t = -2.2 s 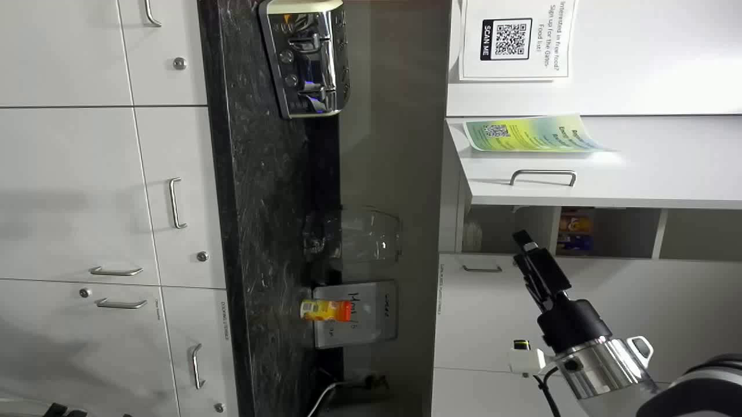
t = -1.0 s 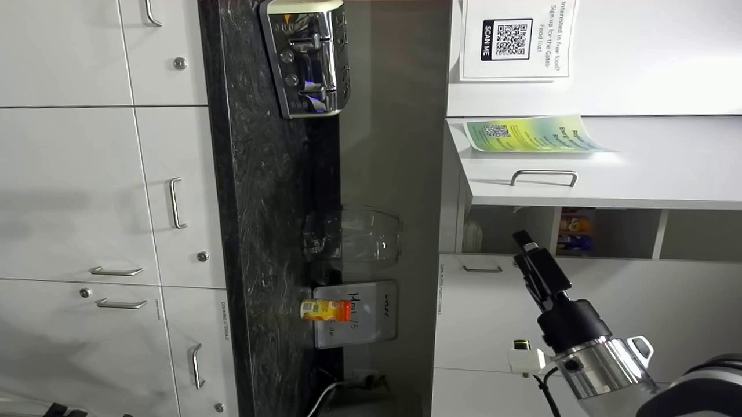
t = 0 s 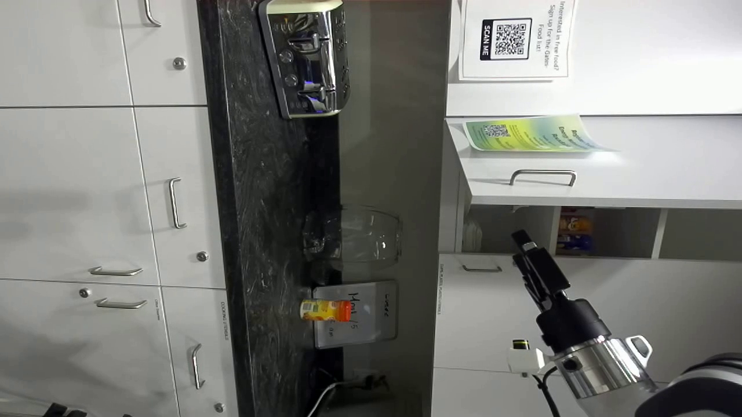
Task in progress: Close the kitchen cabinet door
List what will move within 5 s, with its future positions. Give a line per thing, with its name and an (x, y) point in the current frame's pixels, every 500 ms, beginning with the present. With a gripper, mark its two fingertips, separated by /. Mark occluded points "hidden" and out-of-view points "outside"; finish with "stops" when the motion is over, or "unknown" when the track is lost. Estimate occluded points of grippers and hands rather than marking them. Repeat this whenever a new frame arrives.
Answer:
gripper: (516, 256)/(515, 236) (507, 260)/(503, 238) (479, 261)/(473, 236) (495, 251)/(492, 227) (553, 229)/(558, 200) (589, 206)/(593, 172) (595, 204)/(596, 169) (579, 194)/(575, 161) (559, 176)/(557, 163) (549, 177)/(549, 176) (547, 195)/(547, 195)

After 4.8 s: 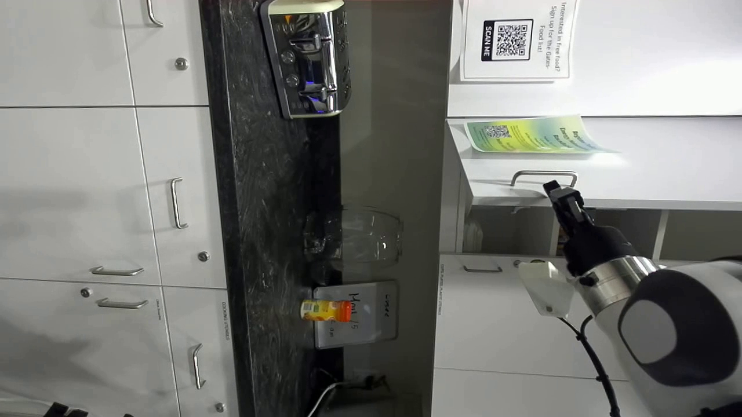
white cabinet door with green flyer: (603, 162) (602, 171) (601, 182) (600, 188) stops
gripper: (547, 187)/(547, 187) (547, 207)/(547, 206) (528, 226)/(528, 226) (519, 241)/(519, 241) (511, 252)/(511, 251) (504, 254)/(504, 254) (497, 253)/(497, 252) (492, 249)/(492, 248) (502, 253)/(502, 253) (537, 264)/(537, 264) (550, 292)/(550, 285)

